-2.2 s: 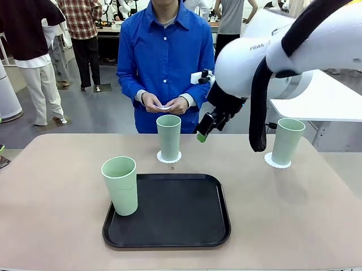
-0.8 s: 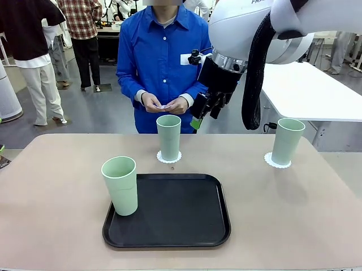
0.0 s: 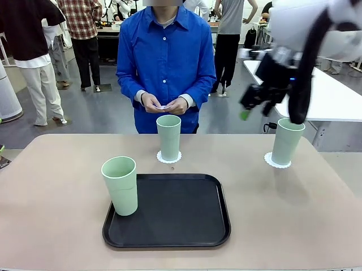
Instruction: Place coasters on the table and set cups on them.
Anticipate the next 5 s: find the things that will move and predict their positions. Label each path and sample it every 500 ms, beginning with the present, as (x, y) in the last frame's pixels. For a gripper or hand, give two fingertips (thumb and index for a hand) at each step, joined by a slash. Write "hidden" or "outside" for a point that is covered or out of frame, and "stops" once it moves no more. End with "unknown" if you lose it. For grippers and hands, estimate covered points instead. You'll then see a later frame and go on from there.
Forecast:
white scalloped coaster: (164, 107) (164, 107) (164, 107) (164, 107) (164, 107) (162, 107) (142, 116) (94, 139) (60, 165) stops
hand on the left: (161, 107)/(162, 111) (161, 107)/(162, 111) (161, 107)/(162, 111) (161, 106)/(162, 110) (160, 106)/(161, 110) (158, 107)/(157, 111) (134, 115)/(134, 118) (85, 135)/(81, 138) (59, 156)/(50, 155) (92, 142)/(83, 139) (165, 113)/(163, 121)
hand on the right: (165, 106)/(165, 110) (165, 106)/(165, 110) (165, 106)/(165, 110) (165, 106)/(165, 110) (165, 106)/(165, 110) (166, 106)/(165, 110) (165, 104)/(162, 110) (165, 98)/(159, 108) (164, 99)/(158, 109) (162, 101)/(157, 111) (156, 109)/(159, 116)
robot's right gripper: (259, 115)/(238, 119) (326, 125)/(299, 122) (327, 125)/(300, 123) (337, 125)/(317, 111) outside outside outside stops

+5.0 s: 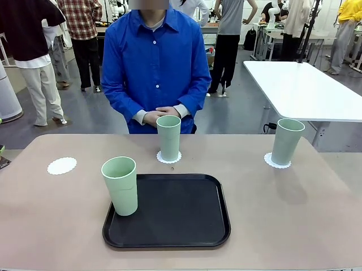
hand on the left: (165, 113)/(163, 121) (162, 114)/(161, 122) (163, 114)/(161, 122) (166, 115)/(164, 123) (167, 119)/(166, 126) (169, 122)/(168, 130) stops
hand on the right: (156, 109)/(159, 116) (153, 109)/(157, 117) (155, 110)/(158, 117) (161, 112)/(163, 119) (166, 117)/(167, 124) (171, 121)/(172, 129) (174, 124)/(174, 132) stops
robot's left gripper: outside/(2, 148) outside/(2, 148) outside/(3, 148) (28, 120)/(31, 126) (67, 150)/(72, 135) (75, 166)/(82, 149) (75, 162)/(81, 146) (81, 156)/(91, 137) (83, 171)/(93, 147) (89, 190)/(99, 169) (92, 189)/(103, 169)

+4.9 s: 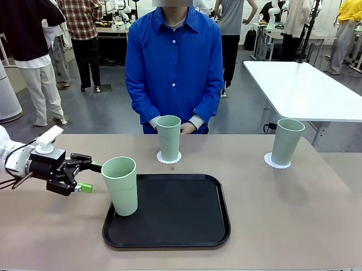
light green cup: (121, 185) (121, 185) (121, 185) (121, 185) (121, 185) (121, 185) (121, 185) (120, 182) (116, 168) (107, 120) (107, 122)
robot's left gripper: (92, 189)/(103, 169) (92, 189)/(103, 170) (98, 191)/(109, 172) (107, 194)/(118, 176) (110, 197)/(121, 178) (112, 202)/(124, 183) (118, 203)/(131, 184) (129, 196)/(131, 194) (117, 189)/(127, 173) (109, 138)/(118, 125) (109, 140)/(118, 127)

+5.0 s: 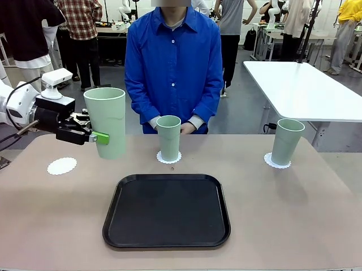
light green cup: (107, 122) (70, 118) (41, 115) (39, 115) (44, 120) (48, 129) (50, 136) (52, 141) (52, 144) (53, 146) (52, 147)
robot's left gripper: (109, 140)/(118, 127) (77, 133)/(82, 122) (46, 127)/(48, 118) (45, 127)/(47, 118) (48, 130)/(50, 121) (56, 141)/(59, 132) (55, 147)/(59, 137) (58, 152)/(62, 142) (58, 155)/(62, 145) (58, 156)/(62, 146) (56, 160)/(61, 148)

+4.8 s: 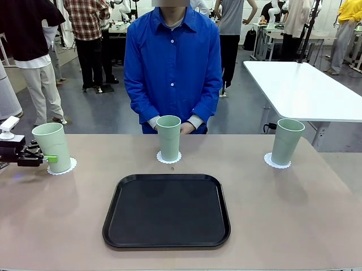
robot's left gripper: (57, 158)/(62, 147) (55, 160)/(61, 147) (55, 160)/(61, 148) (54, 162)/(61, 149) (52, 162)/(60, 149) (51, 163)/(59, 150) (49, 163)/(57, 150) (49, 163)/(55, 150) (45, 163)/(51, 150) (35, 163)/(41, 150) (15, 143)/(13, 135)

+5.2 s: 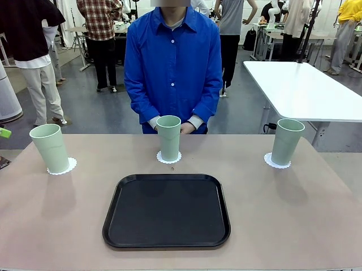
robot's left gripper: (11, 136)/(5, 129) outside outside outside outside outside outside outside outside outside outside

